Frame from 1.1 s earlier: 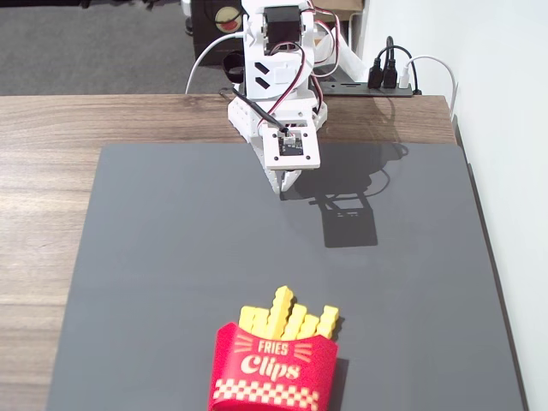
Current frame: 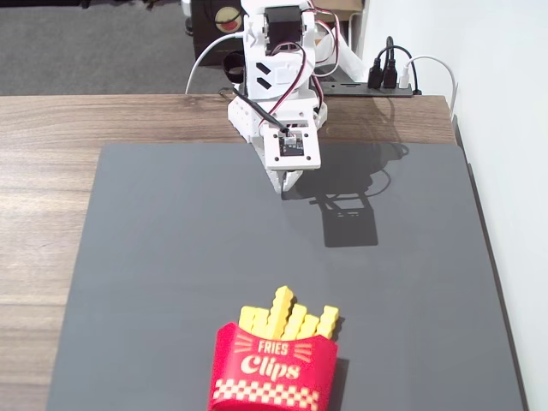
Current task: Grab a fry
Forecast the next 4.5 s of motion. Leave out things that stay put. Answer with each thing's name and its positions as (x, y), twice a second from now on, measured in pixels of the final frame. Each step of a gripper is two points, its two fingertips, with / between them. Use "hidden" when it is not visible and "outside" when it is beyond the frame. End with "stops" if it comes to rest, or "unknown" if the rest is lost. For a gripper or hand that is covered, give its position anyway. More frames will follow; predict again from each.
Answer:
yellow crinkle fry: (277, 322) (277, 322) (277, 322) (277, 322) (277, 322) (277, 322) (277, 322) (273, 313) (271, 259) (265, 210)
gripper: (280, 190)/(280, 190) (279, 175)/(280, 175) (263, 180)/(263, 180) (259, 226)/(261, 226) (258, 282)/(290, 282) (266, 305)/(297, 307) (270, 306)/(276, 307) (275, 284)/(281, 284) (274, 232)/(280, 232) (268, 181)/(274, 182)

